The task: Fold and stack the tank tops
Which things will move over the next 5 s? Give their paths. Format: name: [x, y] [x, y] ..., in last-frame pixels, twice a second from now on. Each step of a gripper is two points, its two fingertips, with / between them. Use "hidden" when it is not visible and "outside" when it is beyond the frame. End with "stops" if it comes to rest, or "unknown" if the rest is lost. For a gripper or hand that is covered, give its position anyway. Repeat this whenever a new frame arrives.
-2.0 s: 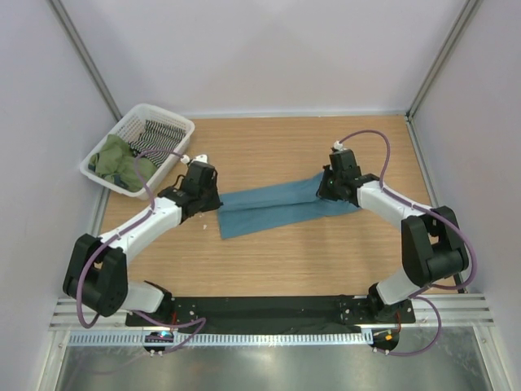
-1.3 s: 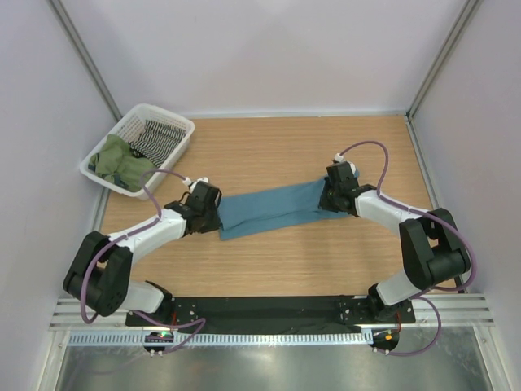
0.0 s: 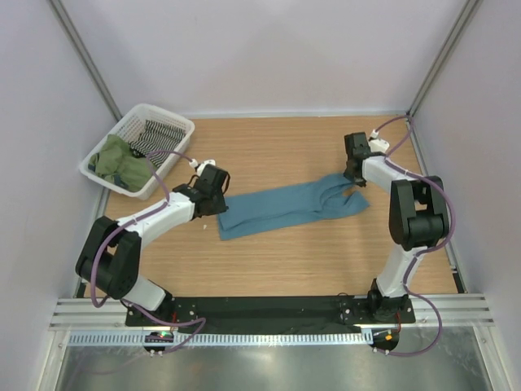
blue tank top: [291, 207] [291, 207] [299, 205] [300, 204] [297, 204] [293, 204] [289, 204] [295, 196] [301, 189] stops
robot's left gripper: [217, 209]/[222, 208] [219, 209]/[223, 208] [214, 209]/[226, 206] [223, 206]/[235, 204] [230, 205]/[230, 205] [222, 218]/[222, 218] [231, 243]/[231, 243] [245, 268]/[265, 264] [237, 247]/[260, 241] [261, 235]/[277, 233] [271, 240]/[271, 240]
robot's right gripper: [354, 179]/[358, 182] [359, 187]/[359, 187] [365, 176]/[374, 186] [357, 174]/[369, 183] [353, 202]/[366, 211] [357, 208]/[357, 208] [342, 173]/[342, 173] [332, 149]/[332, 150] [313, 137]/[321, 141] [313, 136]/[329, 142] [324, 166]/[336, 171]

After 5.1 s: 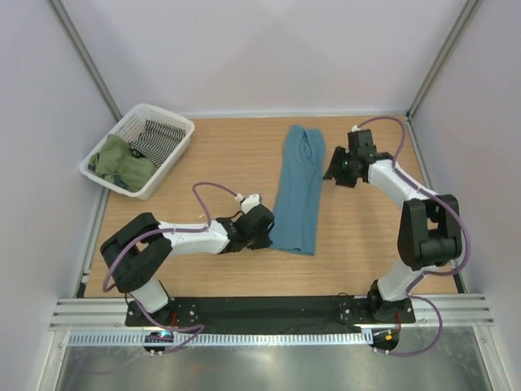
blue tank top: [299, 190] [294, 203] [294, 203] [293, 201] [282, 185] [282, 184] [282, 184] [282, 184] [282, 184] [281, 182] [281, 174]
robot's left gripper: [269, 242]/[270, 242] [268, 257]/[269, 257] [268, 257]/[268, 257] [265, 253]/[266, 253] [259, 235]/[260, 235] [255, 239]/[258, 238] [252, 243]/[260, 240] [254, 240]/[263, 238] [256, 240]/[262, 239] [259, 240]/[259, 240] [262, 208]/[263, 208]
robot's right gripper: [324, 178]/[336, 183] [317, 216]/[329, 219] [308, 193]/[320, 196] [308, 186]/[313, 187] [293, 165]/[304, 168] [307, 192]/[316, 194] [304, 230]/[316, 232] [298, 239]/[310, 240] [301, 246]/[305, 246] [304, 244]/[304, 244] [298, 210]/[298, 210]

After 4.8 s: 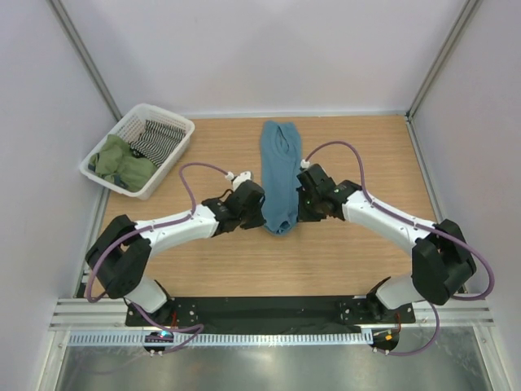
blue tank top: [281, 178] [282, 165] [282, 163] [282, 160] [282, 158] [282, 158] [283, 159] [285, 163] [285, 186] [285, 203] [286, 203]
robot's left gripper: [263, 220]/[263, 220] [262, 182]/[262, 182] [262, 156]/[262, 156] [268, 149]/[268, 149] [250, 152]/[266, 147] [252, 172]/[263, 169] [259, 184]/[268, 181] [264, 189]/[264, 189] [263, 218]/[263, 218] [265, 239]/[265, 239] [265, 228]/[265, 228]
robot's right gripper: [300, 220]/[300, 220] [305, 188]/[305, 188] [305, 163]/[305, 163] [302, 152]/[302, 152] [297, 148]/[315, 151] [300, 165]/[313, 168] [297, 183]/[305, 185] [299, 194]/[299, 194] [304, 216]/[304, 216] [307, 233]/[307, 233] [313, 221]/[313, 221]

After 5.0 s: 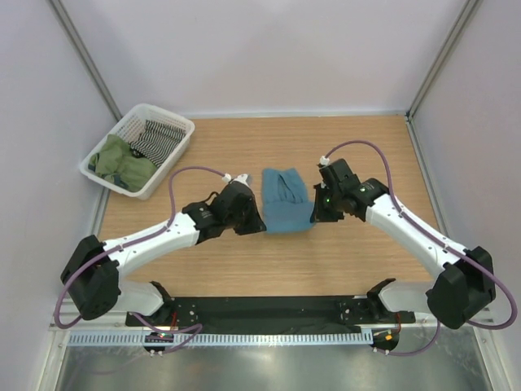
blue tank top: [287, 202] [287, 197] [288, 198] [291, 201] [292, 197] [290, 180] [287, 179] [284, 184] [281, 188] stops
robot's left gripper: [265, 227]/[265, 227] [269, 211]/[270, 211] [270, 213]/[270, 213] [274, 226]/[274, 226] [273, 199]/[274, 198] [263, 167]/[263, 167] [245, 158]/[254, 151] [254, 164]/[261, 161] [252, 169]/[257, 166] [243, 182]/[249, 179] [247, 167]/[254, 164]
robot's right gripper: [314, 220]/[314, 220] [313, 203]/[313, 203] [315, 204]/[315, 204] [321, 214]/[321, 214] [317, 193]/[317, 193] [307, 159]/[307, 159] [292, 145]/[308, 149] [287, 171]/[290, 171] [274, 200]/[276, 200] [279, 192]/[292, 193] [306, 187]/[309, 188]

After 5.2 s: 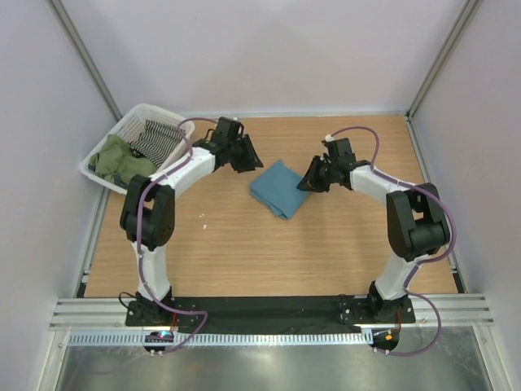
blue tank top: [280, 190] [282, 190] [275, 191] [274, 191] [317, 184] [359, 182] stops
robot's left gripper: [257, 169]/[263, 165] [259, 187]/[264, 185] [241, 180]/[256, 174] [170, 161]/[181, 151] [140, 154]/[149, 142] [113, 164]/[122, 147] [106, 157]/[115, 144] [108, 157]/[117, 146] [124, 150]/[134, 140] [123, 162]/[132, 155] [130, 162]/[131, 162]
robot's right gripper: [298, 187]/[301, 188] [310, 188]/[312, 190] [308, 185]/[318, 191] [294, 197]/[299, 200] [338, 195]/[338, 195] [372, 184]/[385, 204] [374, 183]/[387, 203] [372, 181]/[385, 200] [370, 180]/[383, 199] [367, 179]/[380, 198] [366, 178]/[379, 196]

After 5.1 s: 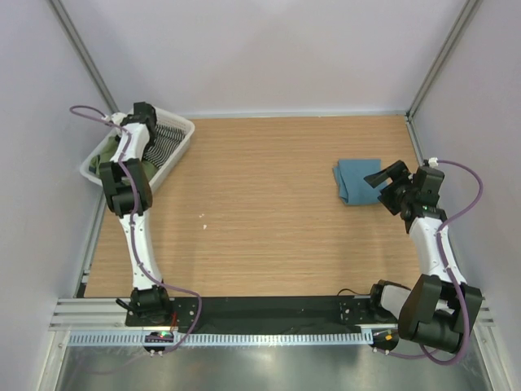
olive green tank top: [122, 165] [128, 154] [135, 141] [126, 137] [97, 146] [110, 191] [114, 201] [114, 203] stops
black and white striped tank top: [158, 144] [165, 137] [174, 128] [168, 129] [148, 152] [135, 167] stops
robot's left gripper: [131, 161]/[131, 161] [150, 140]/[150, 140] [139, 107]/[139, 107] [122, 96]/[122, 96] [73, 91]/[74, 90] [98, 98]/[113, 83] [144, 156]/[159, 148] [143, 170]/[154, 163] [139, 180]/[159, 166] [120, 208]/[128, 194] [110, 190]/[110, 189]
robot's right gripper: [366, 178]/[379, 196] [366, 179]/[378, 196] [365, 178]/[378, 195] [363, 179]/[375, 196] [360, 179]/[372, 195] [357, 179]/[370, 195] [355, 180]/[367, 195] [354, 182]/[367, 197] stops

